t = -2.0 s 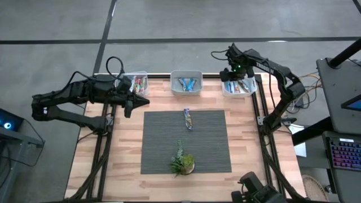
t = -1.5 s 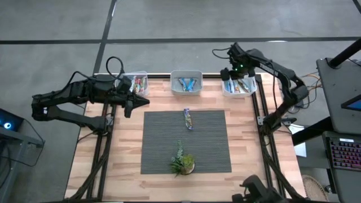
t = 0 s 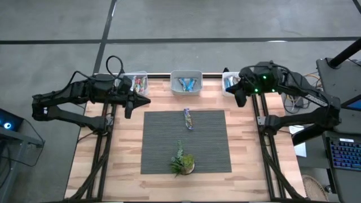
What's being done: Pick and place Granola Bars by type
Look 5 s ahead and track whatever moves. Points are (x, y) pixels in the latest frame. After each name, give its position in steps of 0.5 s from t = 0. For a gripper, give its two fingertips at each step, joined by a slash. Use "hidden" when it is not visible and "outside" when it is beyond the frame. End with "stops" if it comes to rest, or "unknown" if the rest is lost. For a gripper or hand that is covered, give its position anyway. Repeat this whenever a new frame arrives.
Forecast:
robot's right gripper: (226, 90)/(226, 90) (211, 96)/(211, 96) (197, 103)/(197, 103) (186, 102)/(186, 102) (183, 103)/(188, 99) (179, 107)/(190, 101) (184, 112)/(194, 107) (184, 115)/(194, 111) (184, 118)/(194, 114) (183, 119)/(193, 116) (185, 122)/(194, 119)

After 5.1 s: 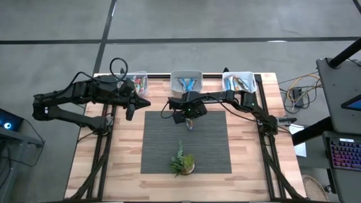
blue and silver granola bar: (188, 119) (189, 119) (189, 116) (189, 108) (189, 99) (188, 90) (188, 81) (187, 74) (187, 77) (186, 80) (185, 82)
robot's right gripper: (185, 121)/(194, 119) (186, 121)/(191, 119) (188, 120)/(190, 119) (186, 117)/(188, 116) (185, 103)/(187, 103) (188, 83)/(190, 83) (186, 71)/(187, 71) (186, 74)/(187, 74) stops

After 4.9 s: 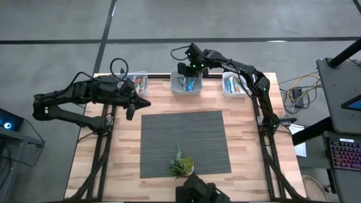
robot's left gripper: (150, 104)/(150, 104) (150, 104)/(150, 104) (150, 104)/(150, 104) (150, 104)/(150, 104) (150, 104)/(150, 104) (151, 104)/(151, 104) (151, 101)/(151, 101) (145, 99)/(145, 99) (147, 108)/(147, 108) (140, 110)/(140, 110) (142, 114)/(142, 114)
robot's right gripper: (185, 76)/(186, 76) (183, 76)/(188, 77) (183, 76)/(188, 77) (185, 77)/(185, 77) (181, 75)/(181, 75) (192, 75)/(193, 74) (209, 86)/(209, 85) (206, 98)/(206, 98) (219, 106)/(219, 106) (230, 109)/(230, 109) (233, 111)/(233, 111)

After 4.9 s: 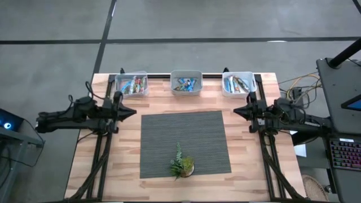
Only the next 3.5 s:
robot's left gripper: (141, 113)/(141, 113) (145, 118)/(145, 118) (146, 120)/(146, 120) (146, 121)/(146, 121) (147, 122)/(147, 122) (146, 123)/(146, 123) (144, 121)/(144, 121) (144, 121)/(144, 121)

